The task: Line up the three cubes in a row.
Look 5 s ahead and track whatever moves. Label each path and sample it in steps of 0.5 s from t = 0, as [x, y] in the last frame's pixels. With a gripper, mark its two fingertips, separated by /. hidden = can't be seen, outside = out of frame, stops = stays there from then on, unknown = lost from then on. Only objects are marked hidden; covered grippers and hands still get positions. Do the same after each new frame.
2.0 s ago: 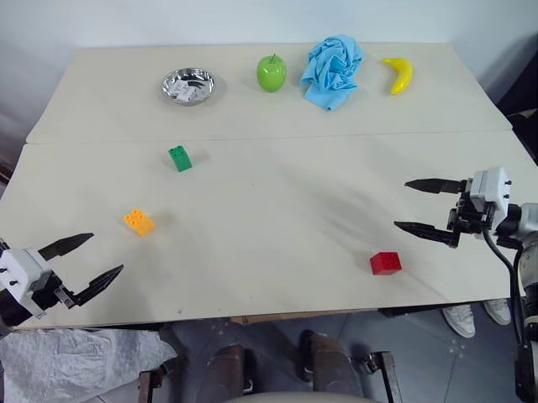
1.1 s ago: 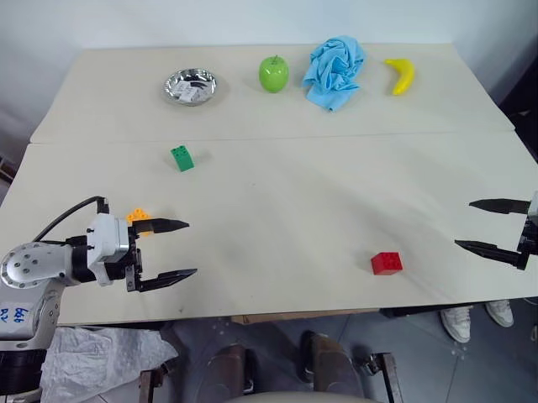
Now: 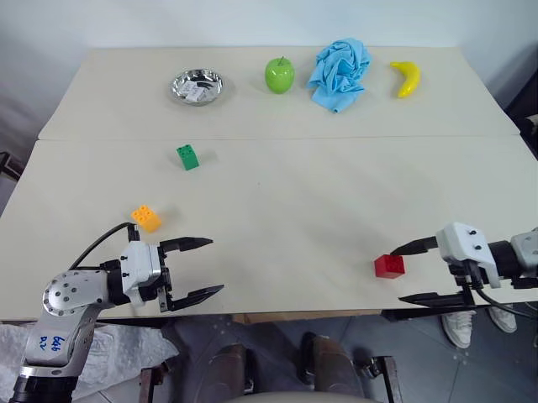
red toy cube: [389, 266] [391, 258] [390, 263] [388, 272] [382, 263] [353, 225] [338, 214] [334, 213] [338, 215] stops
left gripper: [214, 241]/[224, 285] [215, 241]/[225, 285] [213, 240]/[223, 283] [213, 237]/[223, 280] [219, 242]/[225, 288] [218, 233]/[228, 276] [216, 229]/[227, 270] [207, 227]/[221, 267] [131, 224]/[162, 256] [85, 253]/[124, 266] [146, 173]/[177, 190]
right gripper: [390, 254]/[398, 298] [390, 244]/[393, 285] [389, 245]/[391, 286] [387, 248]/[388, 290] [382, 248]/[381, 273] [353, 212]/[351, 233] [337, 202]/[338, 222] [325, 187]/[332, 224] [371, 197]/[367, 241] [393, 191]/[378, 232] [380, 181]/[360, 218]

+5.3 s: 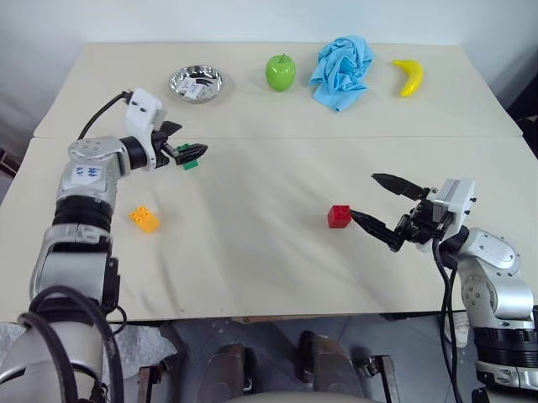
green toy cube: [187, 156] [184, 156] [184, 155] [192, 159] [271, 200] [293, 212] [295, 211] [290, 211] stops
orange toy cube: [144, 219] [141, 221] [143, 219] [144, 218] [141, 219] [154, 213] [155, 212] [149, 215] [149, 215] [148, 215] [162, 217]
left gripper: [182, 126]/[208, 146] [179, 136]/[204, 158] [170, 138]/[194, 160] [187, 151]/[198, 164] [267, 188]/[270, 207] [290, 199]/[294, 218] [295, 198]/[298, 226] [199, 172]/[218, 205] [91, 210]/[126, 232] [75, 244]/[111, 257] [145, 211]/[169, 230]
right gripper: [372, 175]/[349, 210] [373, 173]/[347, 209] [373, 179]/[347, 214] [374, 182]/[347, 217] [397, 197]/[378, 236] [394, 211]/[380, 249] [393, 220]/[379, 259] [364, 209]/[355, 250] [329, 203]/[325, 249] [311, 207]/[310, 256] [322, 210]/[319, 257]

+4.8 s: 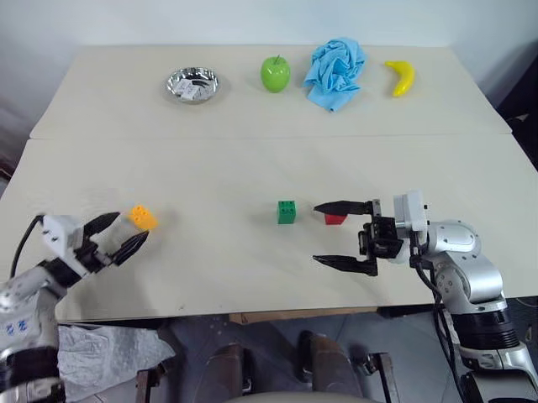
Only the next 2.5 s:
orange toy cube: [142, 218] [185, 216] [228, 214] [241, 211] stops
left gripper: [120, 212]/[149, 232] [174, 209]/[192, 228] [228, 206]/[235, 225] [235, 196]/[239, 219] [224, 185]/[227, 214] [208, 182]/[214, 217]
right gripper: [314, 208]/[313, 257] [331, 211]/[326, 258] [349, 214]/[339, 258] [360, 222]/[349, 264] [366, 227]/[356, 268] [369, 227]/[359, 268]

